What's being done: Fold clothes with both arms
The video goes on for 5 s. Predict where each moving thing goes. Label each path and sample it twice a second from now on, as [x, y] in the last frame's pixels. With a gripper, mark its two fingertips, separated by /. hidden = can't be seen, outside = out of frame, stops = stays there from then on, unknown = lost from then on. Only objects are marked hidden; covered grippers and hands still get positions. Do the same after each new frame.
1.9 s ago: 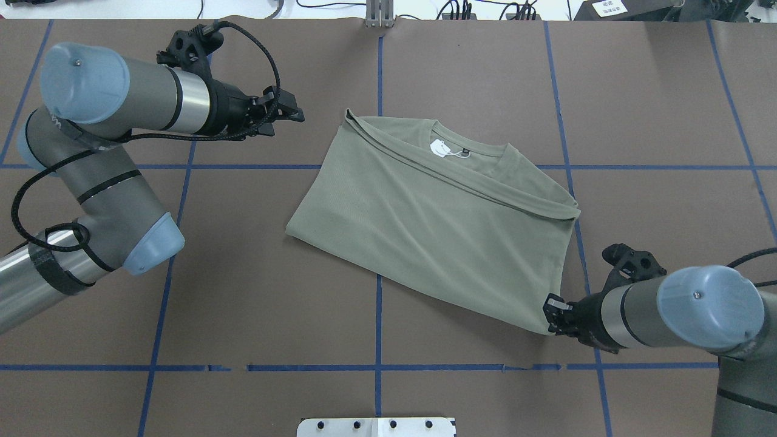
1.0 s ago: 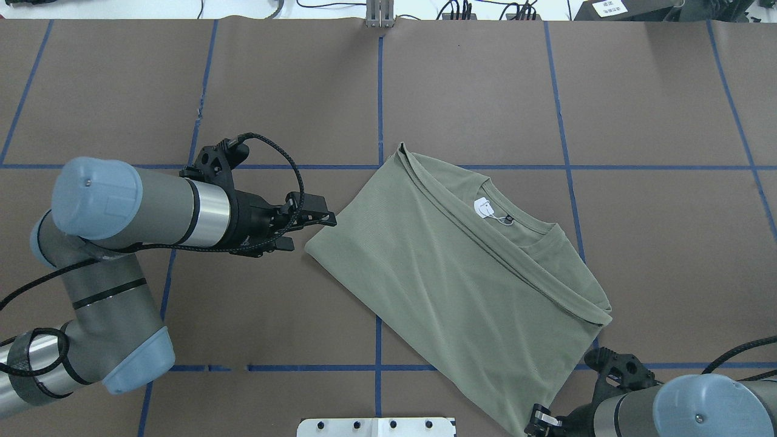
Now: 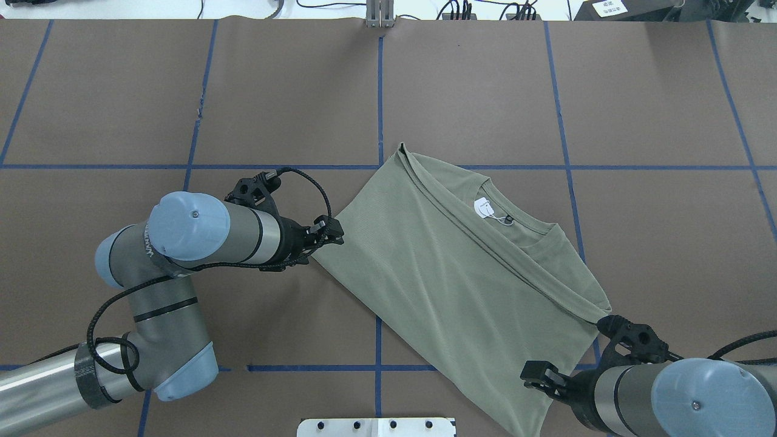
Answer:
olive green shirt: [466, 285] [466, 285] [463, 284] [455, 281] [414, 253] [372, 216] [369, 204] stops
robot's left gripper: [307, 258]/[340, 240] [305, 252]/[333, 236] [303, 249]/[326, 237] [306, 237]/[308, 236] [270, 166]/[271, 165] [286, 95]/[287, 95] [292, 76]/[294, 75] [273, 93]/[297, 84] [243, 112]/[267, 103] [234, 120]/[257, 110] [230, 123]/[253, 114]
robot's right gripper: [529, 382]/[579, 413] [517, 356]/[563, 387] [516, 346]/[562, 377] [512, 342]/[557, 374] [506, 338]/[550, 370] [477, 315]/[519, 347] [466, 302]/[506, 334] [446, 293]/[487, 322] [421, 310]/[472, 317] [417, 316]/[464, 303] [410, 306]/[454, 290]

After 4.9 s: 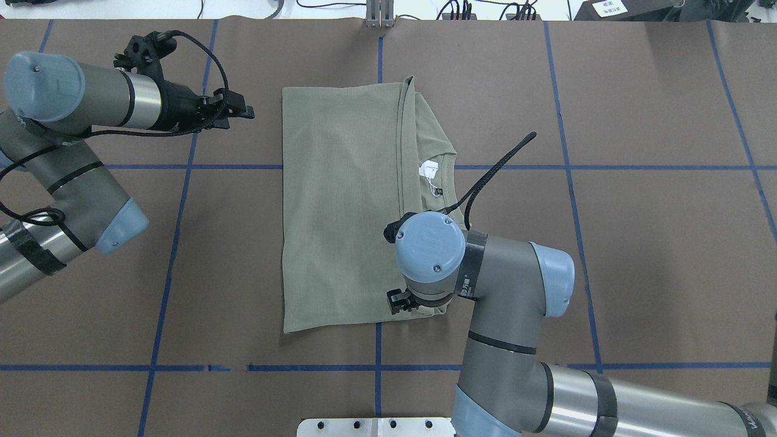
robot's right gripper: [412, 307]/[457, 291] [409, 306]/[453, 289] [419, 306]/[462, 289] [474, 311]/[518, 292] [467, 307]/[512, 287] [422, 280]/[466, 261] [414, 271]/[456, 254] [411, 277]/[449, 264] [422, 279]/[436, 275] [447, 274]/[448, 273] [462, 291]/[465, 290]

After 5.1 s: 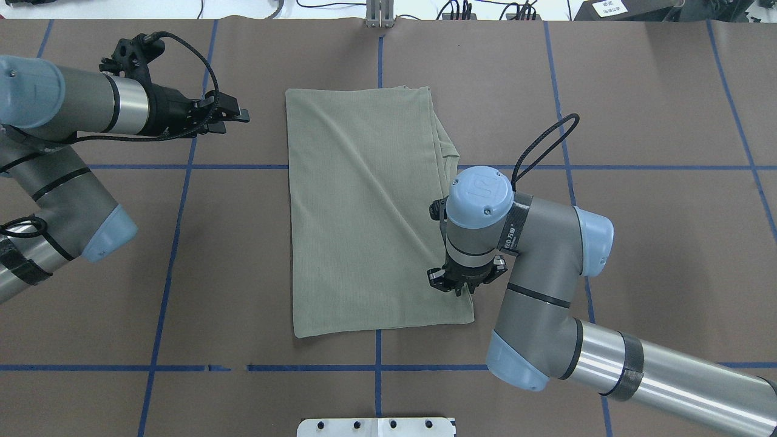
robot's left gripper: [226, 127]/[248, 117] [227, 127]/[249, 117] [227, 127]/[249, 117] [226, 126]/[248, 116] [226, 126]/[248, 116] [226, 126]/[248, 116] [226, 126]/[248, 116] [226, 125]/[248, 115] [225, 126]/[247, 116] [226, 126]/[247, 115] [243, 174]/[262, 156]
robot's right gripper: [460, 291]/[467, 290] [437, 279]/[478, 276] [426, 273]/[471, 290] [429, 288]/[470, 311] [429, 295]/[467, 316] [429, 292]/[466, 313] [431, 292]/[468, 313] [434, 295]/[461, 310] [443, 303]/[446, 304] [438, 298]/[440, 299] [437, 301]/[440, 302]

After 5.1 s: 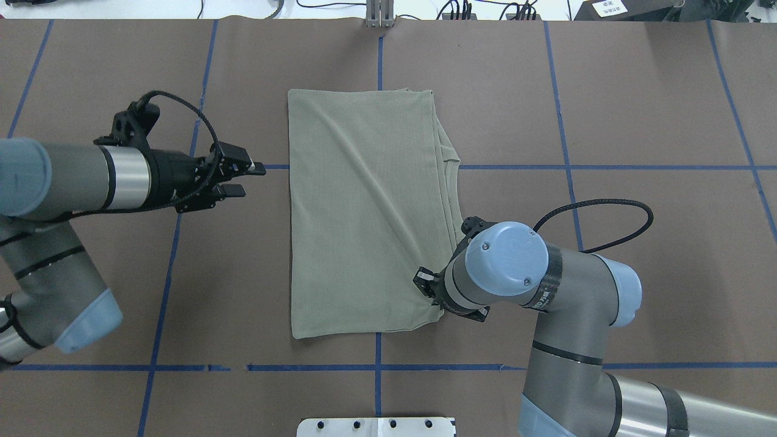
olive green shirt: [374, 214] [374, 216] [375, 218] [375, 221] [375, 221] [375, 222] [377, 229] [379, 228] [380, 216] [380, 205] [382, 200]
robot's left gripper: [246, 191]/[265, 172] [271, 279]/[290, 259] [280, 321]/[302, 302] [288, 349]/[309, 334] [290, 349]/[306, 338] [296, 344]/[299, 342] [302, 342]/[303, 341] [310, 348]/[311, 347] [314, 318]/[315, 317] [318, 225]/[319, 224] [306, 169]/[307, 168]
robot's right gripper: [437, 303]/[440, 304] [439, 312]/[442, 314] [440, 314]/[442, 315] [440, 314]/[442, 316] [439, 314]/[442, 316] [439, 314]/[442, 316] [437, 318]/[440, 320] [435, 339]/[438, 341] [438, 303]/[440, 305] [442, 233]/[444, 236] [434, 182]/[436, 185]

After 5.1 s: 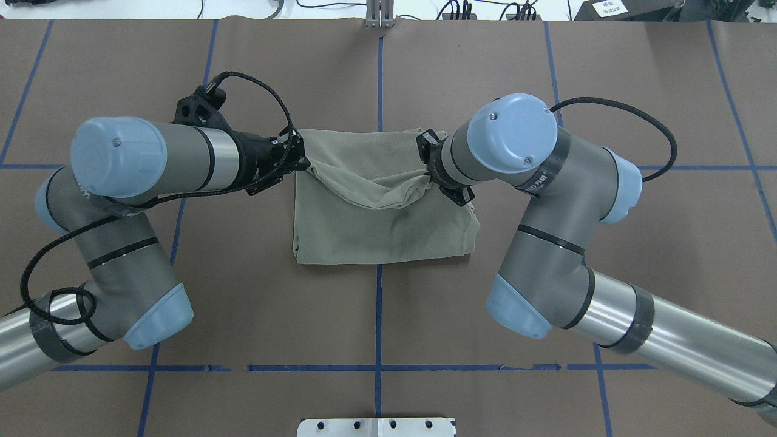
robot's left gripper: [305, 163]/[306, 162] [305, 140]/[306, 139] [284, 113]/[298, 102] [258, 106]/[290, 86] [210, 108]/[244, 97] [182, 111]/[217, 101] [168, 109]/[202, 98] [164, 112]/[198, 102] [165, 112]/[199, 102] [163, 112]/[197, 101] [137, 111]/[172, 107]
robot's right gripper: [430, 176]/[432, 178] [426, 153]/[427, 155] [434, 135]/[445, 143] [476, 95]/[513, 112] [518, 80]/[558, 97] [480, 113]/[509, 127] [436, 164]/[436, 164] [410, 166]/[410, 166] [417, 158]/[417, 158] [444, 111]/[444, 111] [503, 86]/[503, 86]

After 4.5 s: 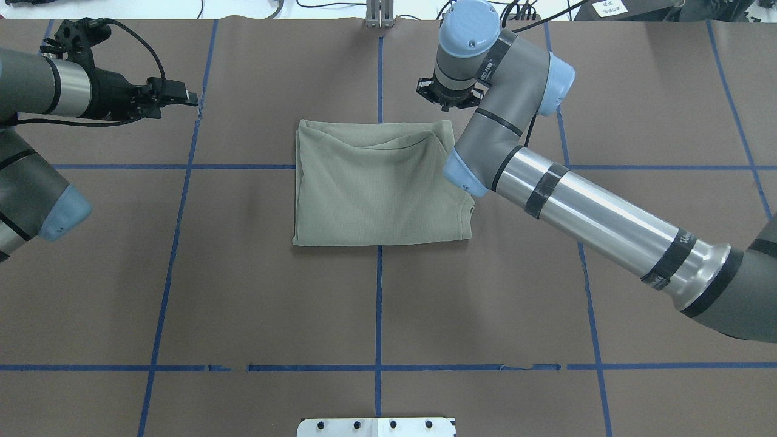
robot's left gripper: [163, 112]/[197, 101] [133, 111]/[168, 108] [49, 97]/[86, 106] outside outside outside outside outside outside outside outside
robot's right gripper: [446, 108]/[446, 108] [510, 86]/[510, 86] [643, 67]/[643, 67] outside outside outside outside outside outside stops

